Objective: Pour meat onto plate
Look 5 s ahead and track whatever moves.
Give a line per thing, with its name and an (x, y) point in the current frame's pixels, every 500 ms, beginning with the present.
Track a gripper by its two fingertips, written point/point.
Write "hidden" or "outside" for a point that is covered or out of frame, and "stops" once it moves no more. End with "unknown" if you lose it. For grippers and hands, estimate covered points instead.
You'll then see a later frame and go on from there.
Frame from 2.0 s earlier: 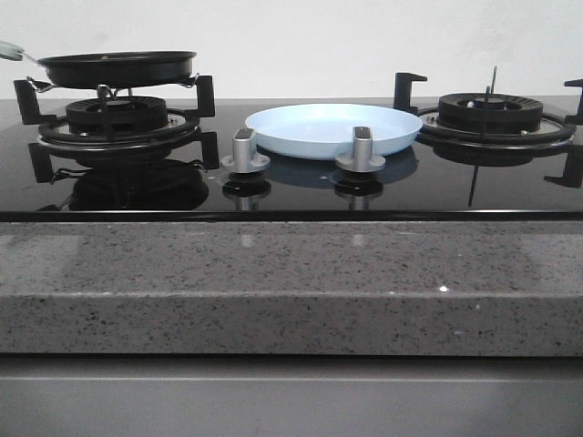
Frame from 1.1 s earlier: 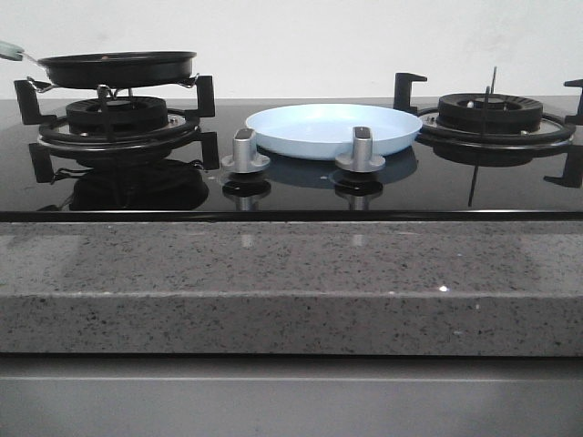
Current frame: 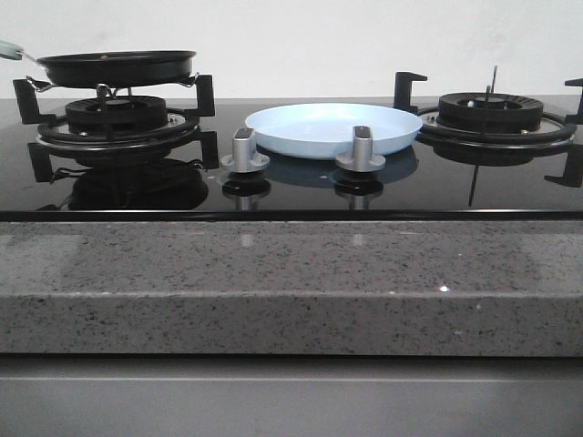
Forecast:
light blue plate: (333, 130) (333, 130) (333, 130) (333, 130) (333, 130) (333, 130) (333, 130) (332, 125) (329, 111) (327, 86) (310, 87)
robot's right gripper: outside outside outside outside outside (426, 18)/(478, 33) (390, 84)/(420, 90) (391, 110)/(420, 114) (401, 113)/(403, 114) (399, 56)/(402, 56) (413, 19)/(416, 19)

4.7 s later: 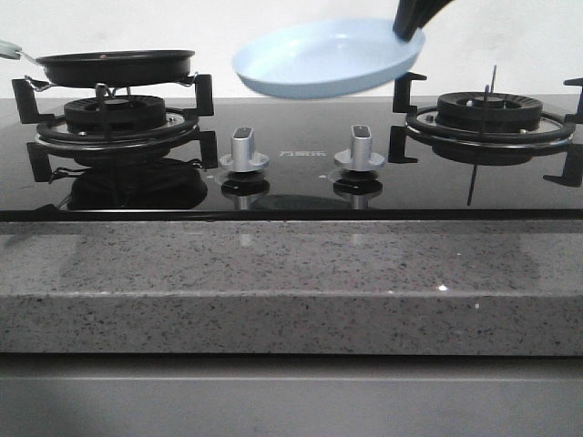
light blue plate: (328, 58) (300, 105) (289, 128) (290, 133) stops
black frying pan: (115, 68) (115, 68) (115, 68) (115, 68) (115, 68) (115, 68) (115, 68) (115, 68) (115, 59) (133, 31) (181, 0)
brown meat pieces: (112, 65) (112, 65) (112, 65) (112, 65) (112, 65) (112, 65) (112, 65) (112, 65) (112, 57) (137, 31) (195, 3)
robot's left gripper: outside outside outside outside outside outside outside outside/(8, 12) outside outside outside
robot's right gripper: (405, 27)/(407, 28) (397, 37)/(400, 38) (392, 91)/(395, 92) stops

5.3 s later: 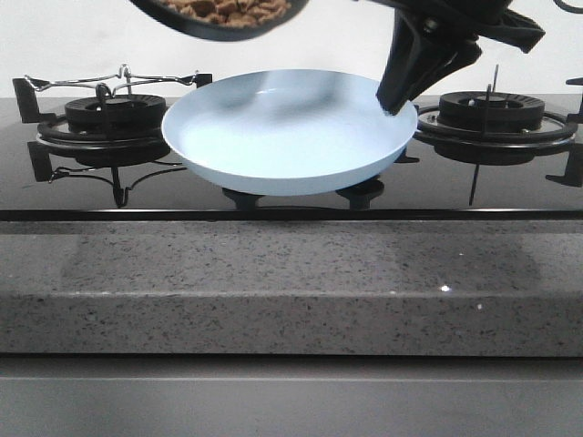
black frying pan: (211, 0) (233, 0) (203, 0) (140, 0) (78, 0) (74, 23) (86, 52) (108, 66) (115, 67) stops
brown meat pieces: (228, 7) (251, 48) (267, 84) (277, 116) (288, 148) (290, 155) stops
robot's left gripper: outside outside outside outside outside outside outside outside (8, 55)/(15, 15) (24, 63)/(29, 42) (11, 15)/(11, 15)

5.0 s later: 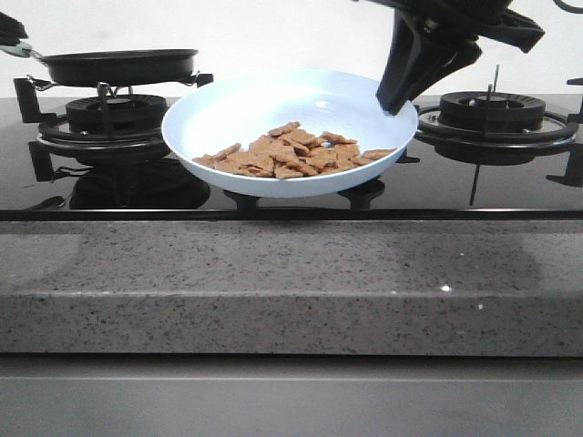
light blue plate: (290, 133) (290, 133) (290, 133) (289, 127) (291, 101) (293, 91) (293, 123) (292, 129) stops
brown meat pieces: (290, 155) (290, 155) (290, 155) (289, 149) (288, 120) (289, 103) (290, 129) (291, 135) stops
robot's left gripper: (12, 17)/(12, 17) outside outside outside outside stops
robot's right gripper: (392, 92)/(395, 93) (392, 92)/(395, 93) (392, 92)/(395, 93) (392, 92)/(395, 93) (388, 54)/(391, 55) (374, 84)/(377, 85) (367, 93)/(381, 98) (402, 45)/(409, 49) outside outside outside

